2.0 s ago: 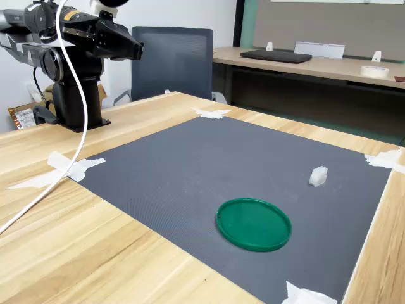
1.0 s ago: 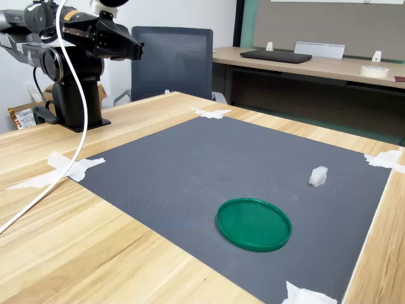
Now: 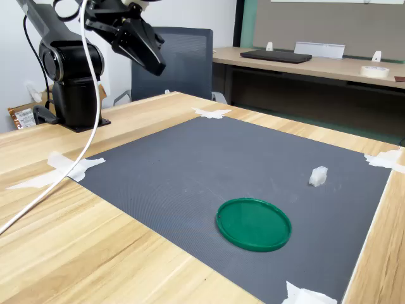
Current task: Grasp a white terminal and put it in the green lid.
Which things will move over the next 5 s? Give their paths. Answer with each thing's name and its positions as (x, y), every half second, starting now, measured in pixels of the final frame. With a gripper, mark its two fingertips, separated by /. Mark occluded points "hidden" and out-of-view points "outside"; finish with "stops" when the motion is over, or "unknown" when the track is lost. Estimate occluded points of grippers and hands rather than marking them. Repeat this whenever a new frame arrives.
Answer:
white terminal block: (318, 176) (318, 176) (318, 176) (318, 176) (318, 176) (318, 176) (318, 176) (318, 176) (315, 175) (316, 164) (317, 151)
gripper: (162, 73)/(162, 73) (221, 57)/(221, 57) (289, 41)/(289, 41) (299, 83)/(301, 84) (303, 106)/(321, 110) (300, 127)/(319, 135) (308, 145)/(332, 156) (305, 169)/(329, 182) (308, 176)/(321, 184) (320, 167)/(325, 170) (316, 158)/(321, 162)

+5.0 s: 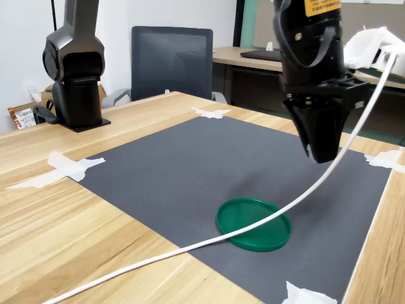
white terminal block: (317, 151) (282, 165) (268, 180) (253, 194) (242, 205) (236, 207) stops
gripper: (316, 158)/(321, 162) (283, 165)/(286, 169) (270, 178)/(274, 182) (255, 197)/(259, 202) (246, 192)/(257, 204) (261, 178)/(284, 201) (314, 133)/(326, 142) (310, 100)/(310, 100) (300, 14)/(300, 14) outside (132, 17)/(132, 17)

